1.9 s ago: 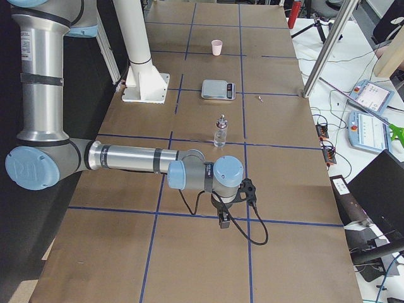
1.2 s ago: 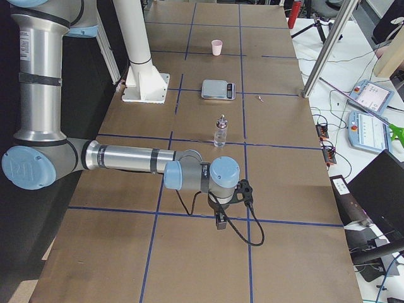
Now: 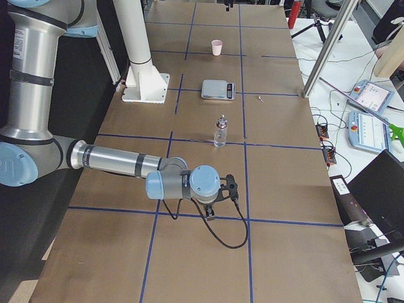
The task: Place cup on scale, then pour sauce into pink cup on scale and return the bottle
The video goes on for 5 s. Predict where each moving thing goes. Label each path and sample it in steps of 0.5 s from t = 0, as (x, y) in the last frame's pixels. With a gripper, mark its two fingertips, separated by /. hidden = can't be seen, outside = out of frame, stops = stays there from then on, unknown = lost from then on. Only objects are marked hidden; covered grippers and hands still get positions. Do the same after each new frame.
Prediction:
pink cup: (217, 47) (217, 47) (217, 47) (217, 47) (217, 50) (217, 62) (218, 74) (217, 80) stops
robot's left gripper: (231, 9)/(227, 12) (223, 25)/(221, 29) (219, 35)/(218, 40) (218, 39)/(217, 44) (216, 44)/(216, 46) (221, 49)/(221, 49) (220, 68)/(220, 69) (214, 79)/(214, 79) (214, 79)/(214, 79) (215, 79)/(215, 79) (212, 71)/(215, 75)
robot's right gripper: (205, 190)/(209, 212) (203, 187)/(208, 208) (203, 186)/(208, 208) (203, 186)/(207, 208) (203, 186)/(207, 207) (203, 183)/(208, 204) (205, 178)/(210, 199) (206, 171)/(211, 192) (205, 171)/(212, 192) (205, 168)/(211, 188) (208, 153)/(212, 173)

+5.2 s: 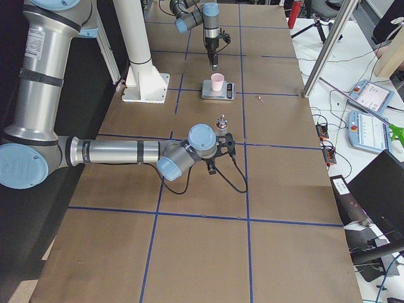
robot's left gripper: (212, 67)/(214, 71) (215, 64)/(217, 69) (224, 56)/(225, 61) (233, 43)/(232, 50) (239, 25)/(235, 33) (242, 12)/(238, 19) stops
robot's right gripper: (209, 148)/(213, 167) (208, 131)/(210, 148) (206, 124)/(208, 139) (206, 124)/(209, 138) (211, 123)/(213, 137) (214, 124)/(215, 138) (216, 126)/(217, 140) (217, 126)/(218, 139) (218, 125)/(219, 138) (220, 128)/(221, 141) (223, 127)/(224, 138)

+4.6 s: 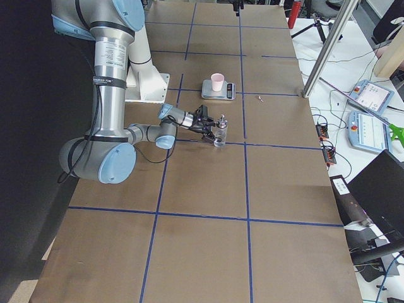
clear glass sauce bottle: (220, 133) (223, 127) (225, 122) (227, 115) (227, 101) (227, 88) (227, 86) stops
robot's right gripper: (221, 128)/(222, 140) (224, 127)/(225, 138) (228, 120)/(230, 129) (234, 105)/(236, 112) (232, 88)/(235, 93) (230, 85)/(232, 87) (226, 85)/(230, 84) (227, 85)/(231, 79) (228, 87)/(232, 79) stops

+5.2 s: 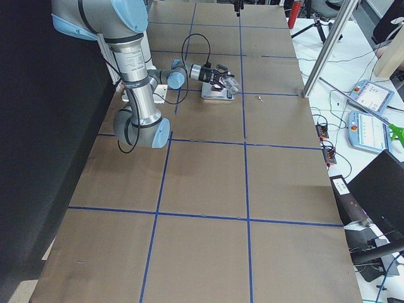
clear glass sauce bottle: (230, 84) (230, 85) (229, 86) (228, 88) (226, 92) (223, 95) (221, 102) (220, 113) (219, 120) (219, 122) (220, 124)
robot's right gripper: (231, 88)/(234, 78) (231, 87)/(235, 77) (232, 87)/(235, 76) (230, 90)/(233, 81) (227, 86)/(230, 83) (225, 87)/(227, 90) (224, 102)/(224, 109) (224, 111)/(223, 120) (224, 117)/(223, 126) (225, 120)/(223, 129) (225, 121)/(223, 129)

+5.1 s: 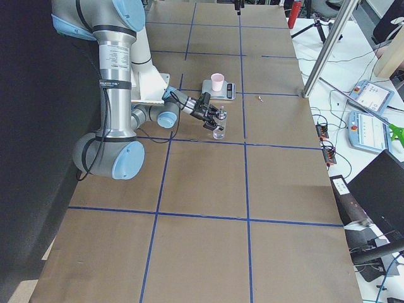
robot's left gripper: (242, 9)/(239, 16) (242, 9)/(239, 16) (242, 9)/(239, 16) (242, 9)/(239, 16) (242, 9)/(239, 16) (243, 9)/(239, 15) (242, 8)/(239, 15) (240, 9)/(237, 16) (237, 10)/(234, 17) (238, 0)/(234, 6) outside
robot's right gripper: (225, 121)/(223, 129) (224, 121)/(223, 130) (224, 123)/(223, 131) (224, 122)/(222, 131) (219, 118)/(217, 131) (210, 118)/(209, 130) (201, 128)/(200, 140) (196, 142)/(195, 154) (203, 154)/(204, 165) (211, 175)/(214, 190) (216, 199)/(219, 220)

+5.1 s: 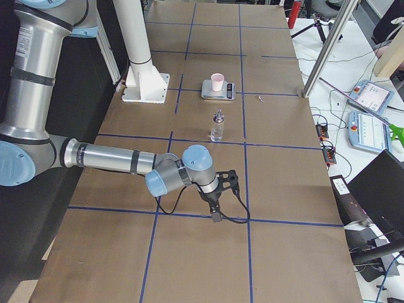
robot's right gripper: (215, 200)/(219, 221) (221, 192)/(224, 214) (219, 191)/(222, 213) (214, 195)/(216, 217) (212, 196)/(213, 219) (212, 195)/(213, 218) stops

